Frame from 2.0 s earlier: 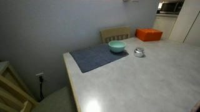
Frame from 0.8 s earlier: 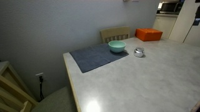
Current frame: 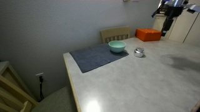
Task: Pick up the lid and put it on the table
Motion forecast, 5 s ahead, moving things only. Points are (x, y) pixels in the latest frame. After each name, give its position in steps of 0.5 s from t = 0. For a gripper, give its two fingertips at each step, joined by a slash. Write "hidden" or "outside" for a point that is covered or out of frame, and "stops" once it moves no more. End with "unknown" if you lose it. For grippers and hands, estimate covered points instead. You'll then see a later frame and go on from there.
gripper: (162, 32)/(162, 36) (147, 37)/(147, 41) (139, 41)/(139, 45) (138, 46)/(137, 50) (139, 46)/(137, 50) (141, 47)/(139, 50) (143, 48)/(141, 52) (142, 48)/(140, 52) (143, 49)/(141, 52) (142, 49)/(140, 52) (141, 48)/(140, 52)

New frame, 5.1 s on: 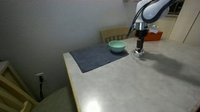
round silver lid: (139, 49) (139, 49) (140, 49) (143, 46) (150, 40) (156, 36) (151, 45) (146, 46) (145, 46) (144, 46) (143, 46)
gripper: (141, 48)/(139, 52) (140, 48)/(138, 52) (140, 49)/(138, 52) (143, 46)/(141, 49) (151, 35)/(149, 38) (157, 36)/(154, 38) (151, 44)/(148, 46) (148, 45)/(144, 48) (147, 46)/(143, 48) (145, 47)/(142, 49) (144, 45)/(141, 47)

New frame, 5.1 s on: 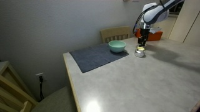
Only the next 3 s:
gripper: (144, 45)/(141, 47) (143, 46)/(140, 48) (142, 47)/(139, 49) (142, 46)/(139, 48) (143, 46)/(139, 48) (144, 44)/(140, 46) (146, 41)/(143, 43)

